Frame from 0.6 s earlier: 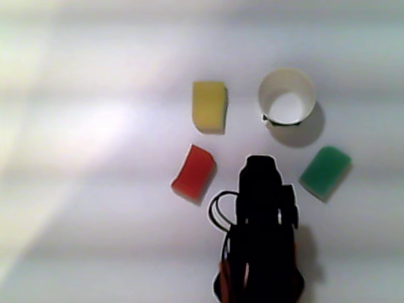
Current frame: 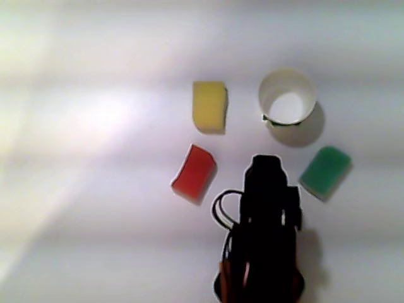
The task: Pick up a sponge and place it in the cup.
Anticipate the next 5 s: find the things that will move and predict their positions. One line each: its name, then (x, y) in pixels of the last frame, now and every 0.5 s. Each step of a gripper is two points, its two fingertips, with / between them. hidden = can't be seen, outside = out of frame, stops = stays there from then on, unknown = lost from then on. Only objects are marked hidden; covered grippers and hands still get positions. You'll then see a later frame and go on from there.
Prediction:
red sponge: (194, 174) (194, 174) (194, 174) (194, 174) (194, 174) (194, 174) (194, 174) (194, 174) (194, 173) (221, 118) (262, 78)
black robot gripper: (266, 169)/(266, 174) (244, 165)/(246, 170) (223, 162)/(225, 167) (195, 155)/(209, 174) (185, 146)/(205, 175) (177, 150)/(205, 179) (181, 158)/(203, 180) (186, 167)/(202, 180) (187, 167)/(201, 179) (216, 111)/(227, 126) (257, 75)/(267, 89)

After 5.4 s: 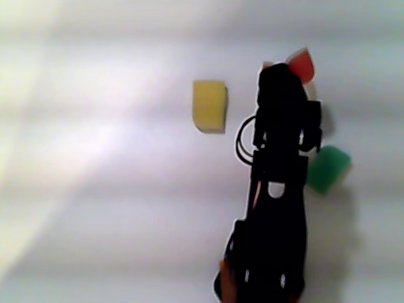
red sponge: (288, 70) (289, 78) (287, 97) stops
black robot gripper: (282, 64)/(292, 81) (281, 62)/(290, 81) (273, 59)/(279, 79) (256, 56)/(257, 62) (246, 72)/(247, 77) (250, 83)/(251, 87) (253, 93)/(254, 98) (254, 91)/(254, 95) (259, 121)/(259, 126) (265, 161)/(265, 165) (266, 168)/(266, 173)

